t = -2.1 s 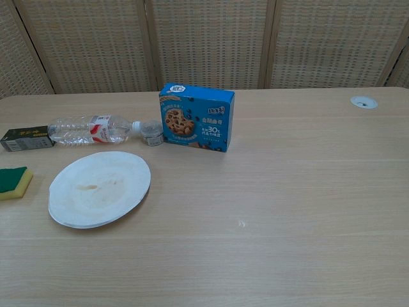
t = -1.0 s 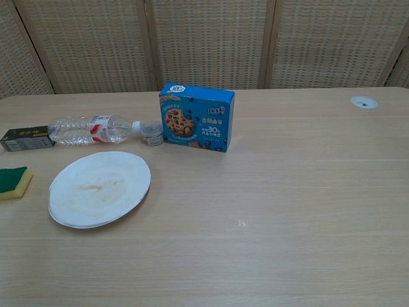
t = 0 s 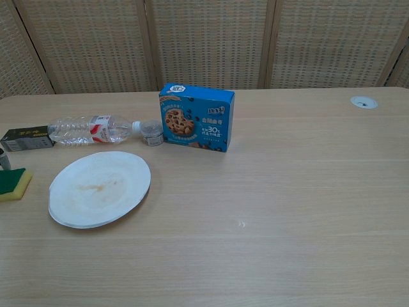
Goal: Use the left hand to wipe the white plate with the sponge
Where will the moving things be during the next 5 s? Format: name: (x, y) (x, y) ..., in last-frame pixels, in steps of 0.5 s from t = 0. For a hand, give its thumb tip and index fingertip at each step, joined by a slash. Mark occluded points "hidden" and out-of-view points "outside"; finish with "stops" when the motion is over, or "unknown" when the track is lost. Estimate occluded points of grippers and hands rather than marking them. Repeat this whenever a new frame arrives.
green and yellow sponge: (8, 185) (10, 159) (36, 144) (62, 153) (86, 168) (93, 174) (98, 160) (103, 160) (108, 176) (82, 153) (70, 169)
five-fingered robot hand: (0, 197)/(8, 170) (0, 172)/(10, 145) (20, 155)/(46, 131) (46, 160)/(76, 141) (70, 172)/(100, 155) (76, 177)/(106, 160) (81, 165)/(111, 147) (87, 167)/(117, 148) (91, 181)/(120, 165) (66, 154)/(97, 141) (58, 168)/(88, 157)

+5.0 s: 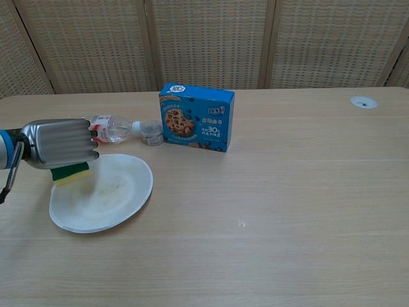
green and yellow sponge: (70, 169) (71, 180) (75, 179) (85, 159) (87, 166) (87, 176) (90, 176) (98, 161) (102, 177) (101, 172) (84, 149)
white plate: (101, 193) (100, 190) (105, 194) (106, 196) (106, 196) (104, 195) (105, 193) (111, 194) stops
five-fingered robot hand: (58, 168)/(88, 157) (59, 179)/(88, 169) (63, 179)/(92, 167) (75, 170)/(96, 140) (87, 181)/(95, 138) (89, 190)/(94, 150) (93, 189)/(97, 150) (99, 175)/(105, 134) (103, 191)/(109, 152) (102, 186)/(110, 149) (84, 163)/(95, 127)

